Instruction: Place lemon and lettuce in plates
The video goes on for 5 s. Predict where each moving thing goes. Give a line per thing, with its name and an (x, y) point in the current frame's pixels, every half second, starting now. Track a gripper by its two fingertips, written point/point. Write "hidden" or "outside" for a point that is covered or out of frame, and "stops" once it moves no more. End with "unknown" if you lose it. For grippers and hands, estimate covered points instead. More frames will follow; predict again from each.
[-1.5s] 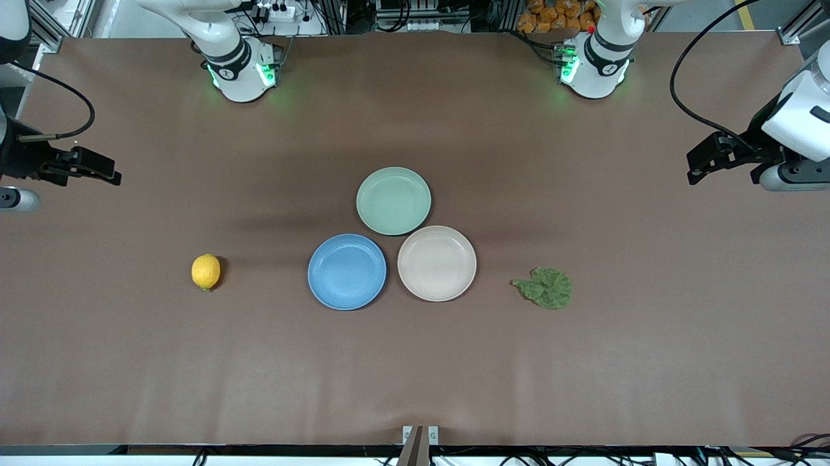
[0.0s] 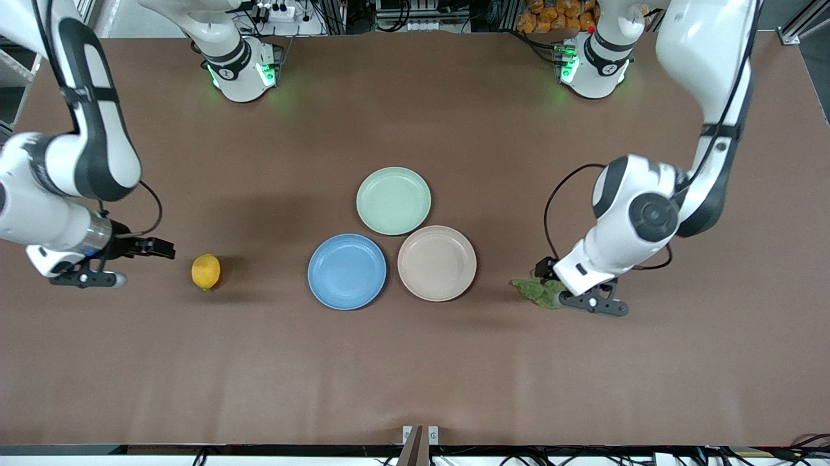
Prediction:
yellow lemon: (206, 272) (206, 272) (206, 272) (219, 274) (238, 278) (290, 273) (334, 266) (341, 265) stops
green lettuce leaf: (546, 287) (543, 287) (540, 286) hidden hidden hidden hidden (449, 265) stops
robot's left gripper: (544, 280)/(584, 287) (530, 281)/(565, 287) (525, 281)/(558, 287) (530, 284)/(550, 288) (537, 288)/(538, 288) (490, 268)/(492, 268) (455, 254)/(457, 254) (448, 266)/(475, 264) (491, 263)/(534, 258) (558, 243)/(608, 238) (637, 221)/(692, 215)
robot's right gripper: (133, 254)/(170, 255) (166, 268)/(200, 268) (189, 272)/(222, 271) (197, 274)/(219, 273) (212, 278)/(234, 278) (282, 272)/(305, 276) (327, 264)/(348, 270) (327, 266)/(356, 275) (268, 274)/(304, 286) (101, 249)/(144, 254) (12, 195)/(62, 200)

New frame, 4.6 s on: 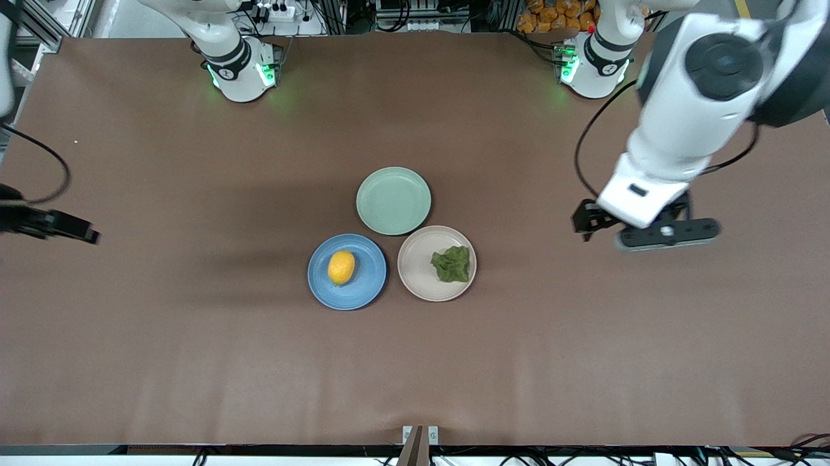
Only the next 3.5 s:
robot's left gripper: (585, 237)/(637, 232) (648, 214)/(705, 208) (656, 194)/(714, 188) (663, 187)/(722, 180) (684, 169)/(740, 160) (688, 167)/(743, 159) (685, 162)/(743, 161) (687, 159)/(746, 162)
robot's right gripper: (53, 236)/(99, 240) (2, 184)/(52, 190) (13, 185)/(62, 191) (14, 185)/(63, 190) (21, 180)/(69, 186) (32, 179)/(80, 183) (42, 177)/(90, 181) (46, 178)/(94, 181)

